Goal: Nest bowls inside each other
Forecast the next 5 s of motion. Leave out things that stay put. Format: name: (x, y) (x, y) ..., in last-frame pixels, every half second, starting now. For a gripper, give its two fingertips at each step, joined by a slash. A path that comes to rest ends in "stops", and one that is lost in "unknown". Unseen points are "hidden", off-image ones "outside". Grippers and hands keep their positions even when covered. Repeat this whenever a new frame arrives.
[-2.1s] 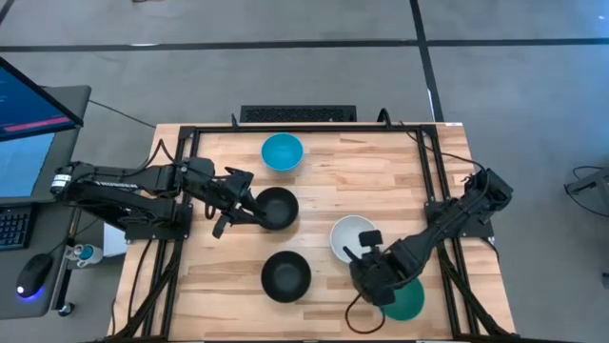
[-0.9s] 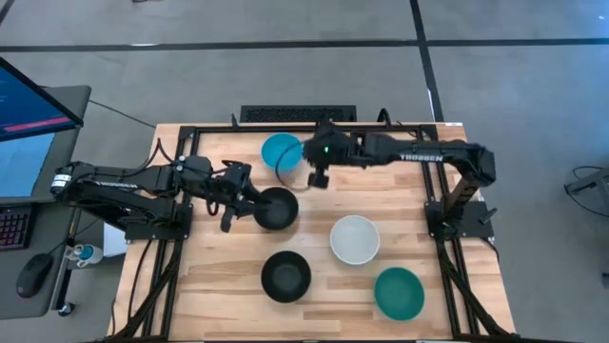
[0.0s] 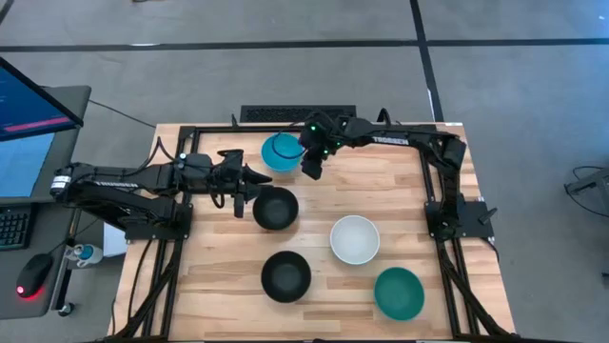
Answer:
robot's left gripper: (272, 180)/(273, 186) (272, 179)/(273, 186) (272, 178)/(273, 184) (273, 180)/(273, 187) (269, 171)/(271, 178) (265, 162)/(268, 168) (262, 156)/(266, 162) stops
robot's right gripper: (301, 165)/(303, 159) (306, 167)/(304, 154) (303, 164)/(299, 151) (299, 170)/(294, 158) (296, 168)/(291, 155) (297, 168)/(292, 156) (299, 175)/(294, 164) (293, 170)/(288, 159) (294, 169)/(292, 164) (293, 167)/(293, 167) (297, 174)/(297, 173)

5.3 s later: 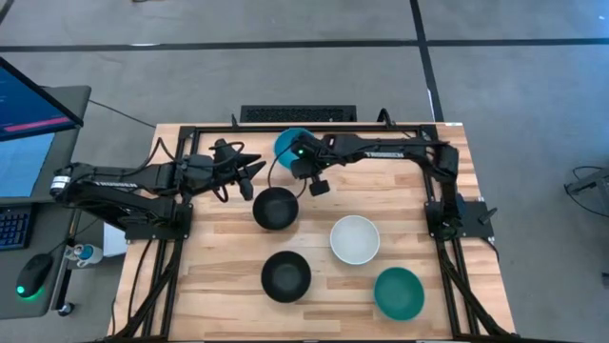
blue bowl: (295, 149) (302, 161) (309, 172) (321, 181) (338, 203) (353, 218) (360, 232) (362, 237) (356, 234) stops
robot's left gripper: (262, 156)/(266, 162) (254, 153)/(258, 159) (252, 153)/(256, 159) (249, 152)/(253, 158) (250, 154)/(253, 160) stops
robot's right gripper: (300, 171)/(300, 171) (308, 178)/(308, 177) (319, 197)/(319, 196) (329, 205)/(329, 204) (346, 232)/(346, 231) (357, 246)/(356, 245) (363, 260)/(363, 259) (365, 264)/(364, 264) (359, 261)/(359, 260) stops

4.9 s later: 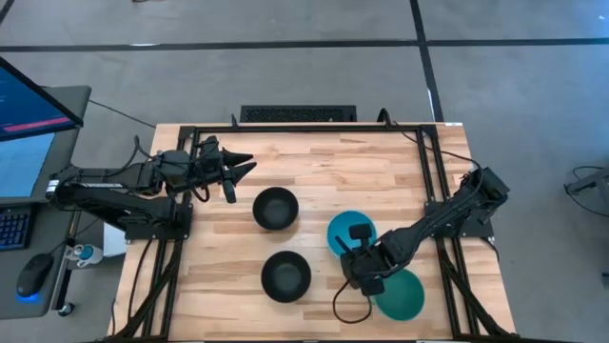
robot's left gripper: (253, 156)/(256, 163) (254, 157)/(257, 164) (255, 181)/(257, 187) (265, 211)/(265, 218) (269, 213)/(270, 219) (268, 212)/(270, 218) (270, 222)/(272, 228) (271, 219)/(273, 225) (268, 220)/(270, 226) (265, 231)/(265, 237) (274, 231)/(273, 236)
robot's right gripper: (354, 261)/(354, 260) (354, 263)/(353, 254) (342, 262)/(340, 251) (320, 213)/(322, 199) (313, 169)/(318, 157) (305, 170)/(309, 158) (310, 195)/(311, 183) (320, 198)/(320, 186) (346, 211)/(345, 198) stops

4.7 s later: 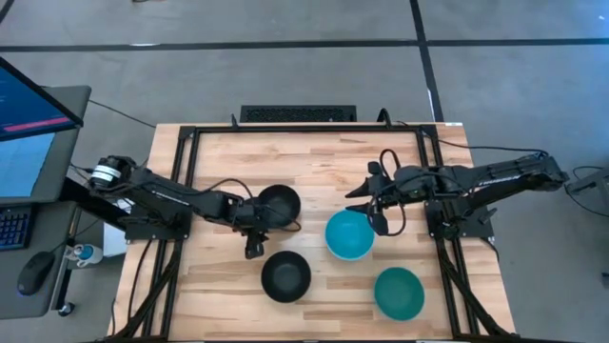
blue bowl: (349, 234) (349, 234) (349, 234) (349, 234) (349, 234) (349, 234) (349, 234) (349, 234) (367, 244) (372, 247) (372, 247)
white bowl: (349, 236) (349, 236) (349, 236) (349, 236) (349, 236) (349, 236) (349, 236) (349, 236) (367, 247) (371, 250) (371, 250)
black bowl: (278, 206) (279, 206) (279, 206) (279, 206) (279, 204) (277, 204) (286, 202) (299, 197) (331, 210) (343, 210) (352, 218)
robot's left gripper: (268, 233)/(268, 239) (274, 225)/(274, 229) (273, 222)/(273, 226) (273, 222)/(273, 226) (272, 222)/(272, 226) (277, 226)/(277, 230) (287, 223)/(287, 224) (305, 217)/(305, 217) (334, 240)/(334, 240) (345, 238)/(345, 238) (355, 240)/(355, 240)
robot's right gripper: (346, 209)/(346, 197) (346, 209)/(346, 197) (346, 208)/(346, 197) (346, 208)/(346, 197) (346, 208)/(346, 197) (346, 208)/(346, 197) (352, 209)/(352, 197) (375, 199)/(375, 187) (384, 200)/(384, 188) (404, 208)/(403, 197) (411, 211)/(408, 200)

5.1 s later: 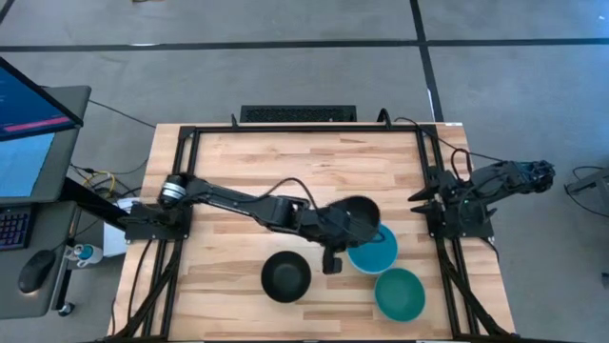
blue bowl: (372, 247) (372, 246) (372, 245) (372, 245) (365, 239) (357, 233) (350, 228) (344, 229) stops
white bowl: (371, 250) (371, 249) (371, 248) (371, 248) (364, 241) (357, 235) (350, 230) (344, 231) stops
black bowl: (354, 220) (360, 227) (365, 234) (371, 241) (364, 235) (356, 229) (349, 224) (344, 227) stops
robot's left gripper: (356, 246)/(356, 246) (375, 255)/(375, 255) (373, 262)/(373, 262) (372, 265)/(372, 265) (368, 269)/(368, 269) (357, 263)/(357, 263) (344, 249)/(344, 249) (341, 246)/(340, 251) (342, 243)/(342, 249) (322, 230)/(321, 237) (316, 210)/(316, 217)

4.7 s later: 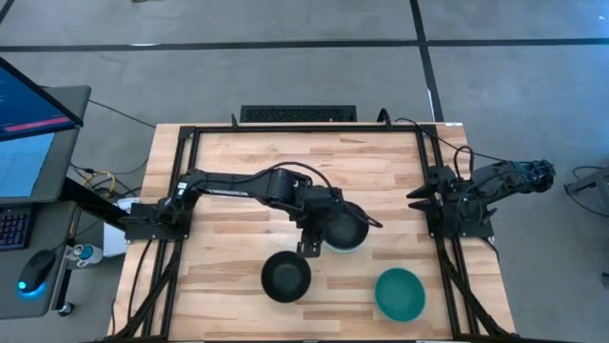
black bowl: (285, 276) (285, 276) (285, 276) (285, 276) (285, 276) (285, 276) (285, 276) (285, 276) (286, 277) (289, 277) (300, 265)
robot's left gripper: (321, 231)/(321, 238) (302, 185)/(303, 194) (278, 211)/(278, 219) (284, 232)/(284, 240) (279, 241)/(280, 247) (278, 245)/(279, 250) (276, 250)/(277, 255) (276, 248)/(278, 254) (281, 253)/(282, 259) (282, 254)/(282, 255) (296, 244)/(296, 244)
robot's right gripper: (408, 206)/(406, 197) (408, 206)/(406, 197) (408, 204)/(406, 195) (408, 204)/(406, 195) (408, 204)/(406, 195) (408, 204)/(406, 195) (406, 214)/(403, 202) (402, 219)/(398, 208) stops

